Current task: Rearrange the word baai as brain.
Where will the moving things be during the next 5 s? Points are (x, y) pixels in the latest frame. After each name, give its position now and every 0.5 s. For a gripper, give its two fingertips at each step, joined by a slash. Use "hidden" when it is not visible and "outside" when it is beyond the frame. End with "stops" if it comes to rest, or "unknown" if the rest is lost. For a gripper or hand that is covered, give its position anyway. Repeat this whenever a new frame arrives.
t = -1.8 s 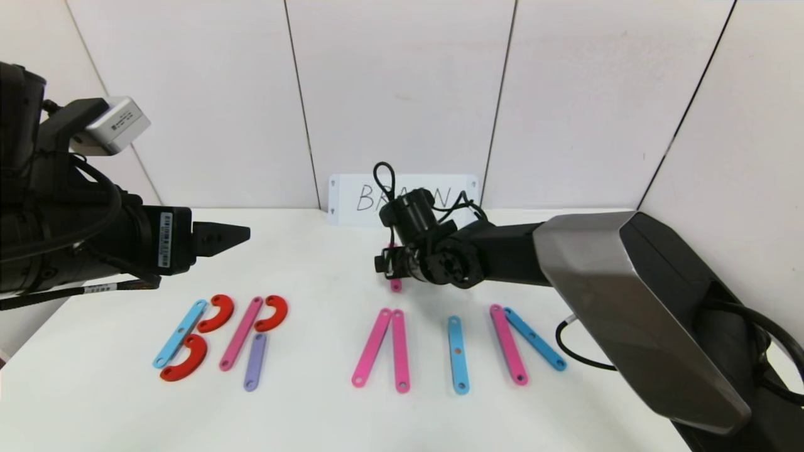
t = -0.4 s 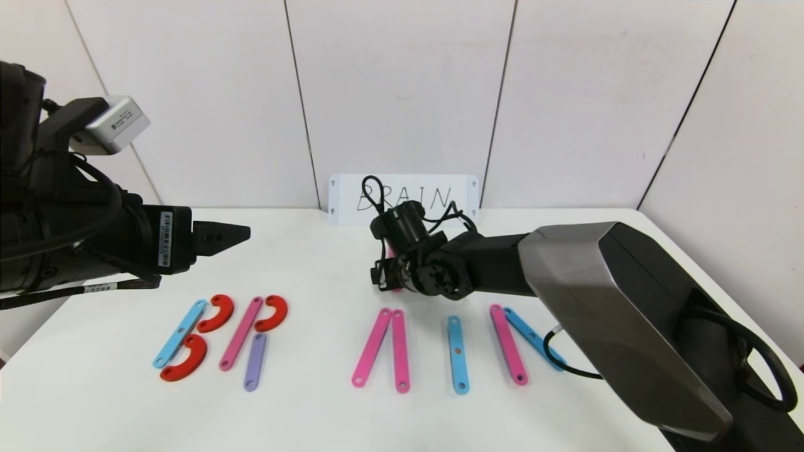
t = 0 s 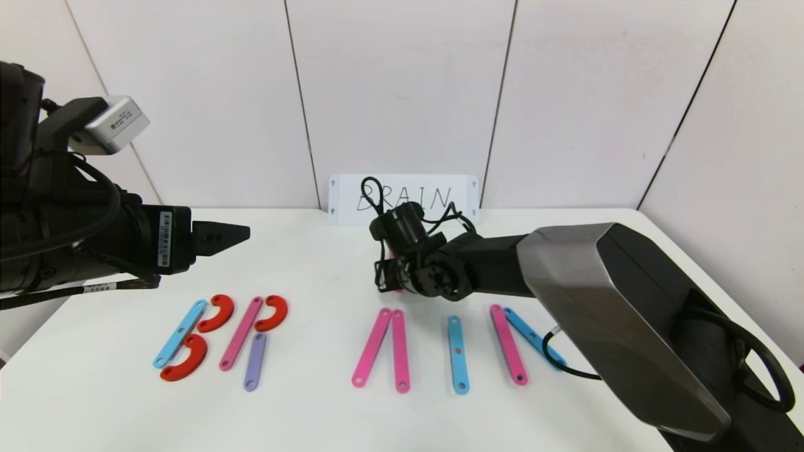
pink stick: (394, 264) (403, 259) (449, 226) (518, 229) (570, 264) (574, 289) (565, 304) (562, 313) (558, 322) stops
robot's left gripper: (167, 230)/(242, 234) (167, 230)/(242, 234) (167, 230)/(242, 234) (169, 230)/(244, 235) (172, 231)/(246, 236) (177, 234)/(251, 240) (181, 236)/(254, 242) (183, 237)/(256, 244) stops
robot's right gripper: (393, 271)/(408, 268) (404, 267)/(411, 265) (447, 236)/(454, 235) (518, 235)/(526, 235) (576, 275)/(586, 275) (572, 288)/(581, 289) (561, 309)/(570, 309) (557, 322)/(565, 322) stops

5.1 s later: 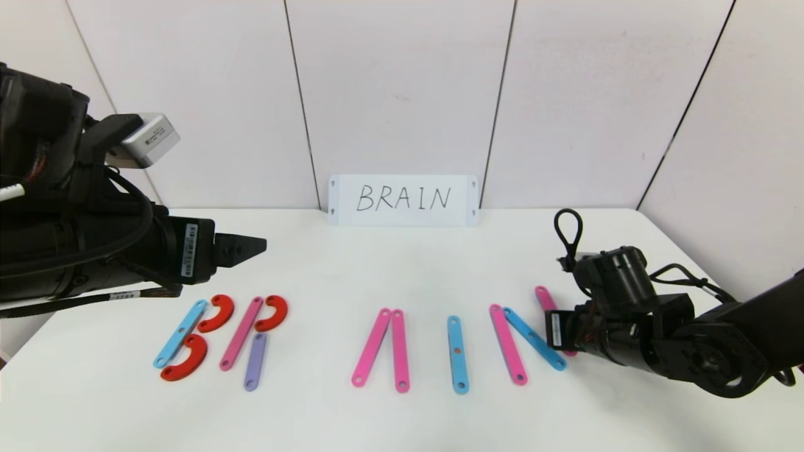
robot's right gripper: (556, 326)/(564, 327) (548, 329)/(574, 330) (537, 325)/(592, 328) (541, 301)/(597, 309) (534, 303)/(588, 313) (523, 306)/(576, 316) (516, 309)/(570, 319) (511, 310)/(565, 320) (508, 312)/(562, 321) (506, 313)/(560, 322) (516, 300)/(569, 311)

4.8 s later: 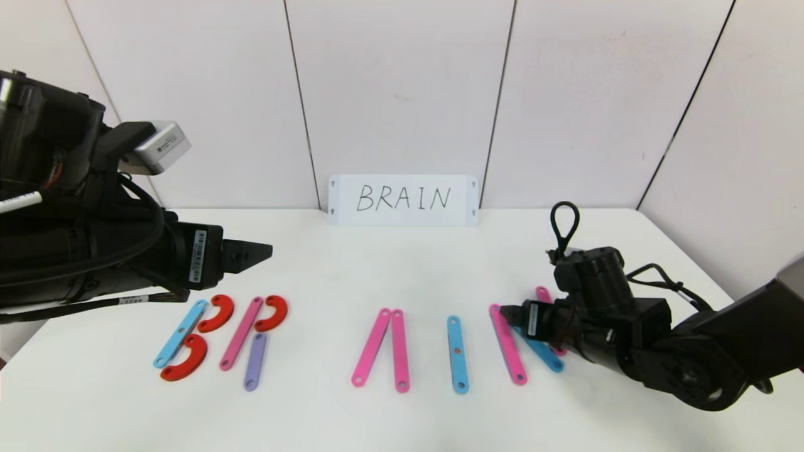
robot's left gripper: (193, 244)/(264, 252) (193, 244)/(265, 252) (193, 244)/(265, 252) (193, 244)/(265, 252) (193, 244)/(265, 252) (193, 244)/(265, 252) (193, 243)/(265, 251) (192, 243)/(264, 251) (147, 217)/(228, 222) outside/(74, 167) outside
robot's right gripper: (509, 311)/(563, 320) (523, 282)/(575, 296) (510, 288)/(560, 300) (499, 298)/(549, 308) (496, 300)/(546, 310) (494, 301)/(545, 311) (492, 303)/(543, 312) (507, 291)/(558, 303) (572, 218)/(632, 235) (740, 153)/outside outside

